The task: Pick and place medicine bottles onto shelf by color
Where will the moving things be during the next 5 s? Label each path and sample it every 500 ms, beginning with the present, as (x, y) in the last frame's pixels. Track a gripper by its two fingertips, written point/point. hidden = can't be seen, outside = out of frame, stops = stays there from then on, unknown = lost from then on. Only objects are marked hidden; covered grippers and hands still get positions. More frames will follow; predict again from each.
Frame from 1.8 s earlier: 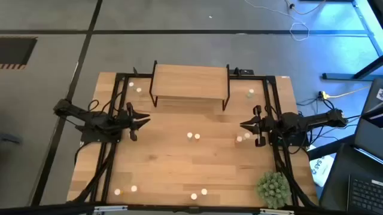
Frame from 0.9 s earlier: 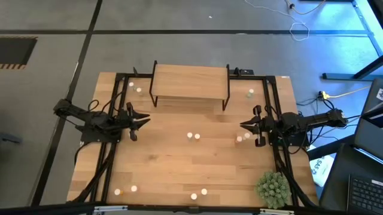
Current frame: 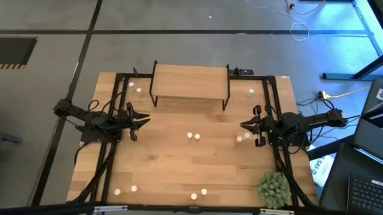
robot's left gripper: (150, 116)/(150, 119) (140, 106)/(140, 110) (143, 97)/(145, 101) (136, 127)/(138, 130) (130, 135)/(131, 138) (129, 138)/(130, 141) (130, 139)/(131, 142) (134, 141)/(135, 144) (133, 138)/(135, 141) (130, 136)/(133, 139) (129, 131)/(134, 138)

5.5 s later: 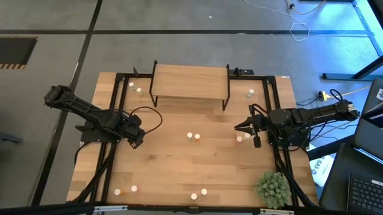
robot's left gripper: (130, 131)/(135, 137) (130, 130)/(136, 136) (130, 131)/(135, 137) (130, 131)/(134, 139) (132, 132)/(135, 139) (131, 133)/(134, 138) (132, 134)/(134, 137) (138, 133)/(139, 136) (144, 119)/(145, 123) (155, 98)/(157, 101) (163, 77)/(165, 80)
robot's right gripper: (234, 129)/(234, 127) (234, 129)/(234, 127) (234, 129)/(234, 127) (234, 129)/(234, 127) (234, 129)/(234, 127) (234, 129)/(234, 127) (234, 129)/(234, 127) (234, 129)/(234, 127) (235, 129)/(234, 127) (234, 129)/(234, 127) (235, 112)/(235, 110)

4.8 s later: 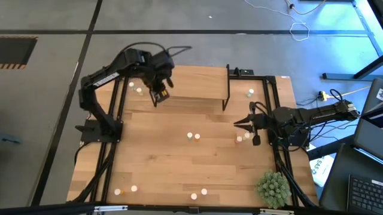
orange medicine bottle with white cap: (163, 91) (165, 74) (161, 70) stops
robot's left gripper: (160, 85)/(162, 89) (162, 69)/(164, 72) (159, 65)/(161, 68) stops
robot's right gripper: (234, 124)/(234, 123) (240, 104)/(240, 102) (240, 101)/(241, 100) (233, 101)/(234, 100) stops

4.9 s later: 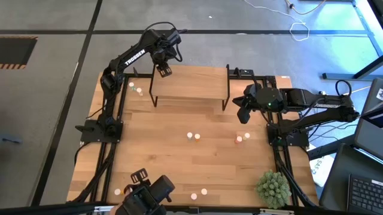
robot's left gripper: (159, 63)/(162, 68) (160, 60)/(162, 65) (161, 58)/(163, 63) (165, 67)/(167, 73) (170, 90)/(172, 97) (170, 99)/(172, 106) (170, 102)/(172, 109) stops
robot's right gripper: (232, 101)/(233, 100) (232, 101)/(233, 100) (231, 100)/(232, 99) (229, 109)/(229, 108) (244, 127)/(244, 127) (254, 142)/(253, 140) (248, 148)/(247, 142) (241, 145)/(240, 138) (240, 144)/(239, 137) stops

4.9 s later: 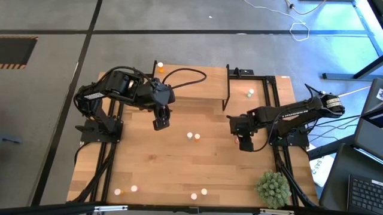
red medicine bottle with white cap: (238, 140) (238, 140) hidden hidden hidden hidden (227, 121) (221, 111) (218, 106) stops
robot's left gripper: (170, 103)/(172, 111) (170, 103)/(172, 111) (170, 103)/(172, 111) (170, 103)/(172, 111) (170, 103)/(172, 111) (170, 103)/(172, 111) (175, 102)/(177, 110) (191, 94)/(193, 101) (204, 96)/(204, 103) (211, 98)/(211, 104) (215, 100)/(215, 106)
robot's right gripper: (239, 142)/(239, 135) (239, 142)/(240, 136) (238, 143)/(239, 137) (237, 142)/(238, 138) (237, 142)/(237, 138) (233, 139)/(233, 135) (223, 122)/(224, 118) (219, 110)/(220, 105) stops

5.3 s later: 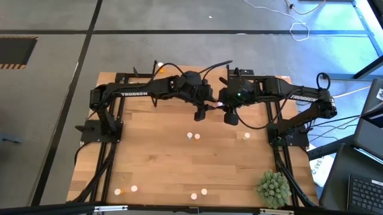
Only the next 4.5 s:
red medicine bottle with white cap: (217, 105) (217, 105) (217, 105) (217, 105) (216, 104) (215, 101) (205, 92) (190, 80) (181, 71) (176, 63)
robot's left gripper: (217, 101)/(217, 108) (218, 102)/(217, 108) (218, 103)/(217, 107) (218, 103)/(217, 107) (217, 103)/(217, 107) (215, 103)/(215, 106) (206, 85)/(207, 89) (188, 77)/(189, 80) (178, 73)/(180, 76) (177, 62)/(179, 64)
robot's right gripper: (217, 108)/(217, 103) (217, 108)/(217, 103) (217, 108)/(217, 103) (217, 108)/(217, 102) (217, 110)/(217, 101) (220, 104)/(221, 95) (225, 102)/(226, 93) (228, 101)/(229, 92) (228, 101)/(229, 91) (224, 96)/(225, 87)

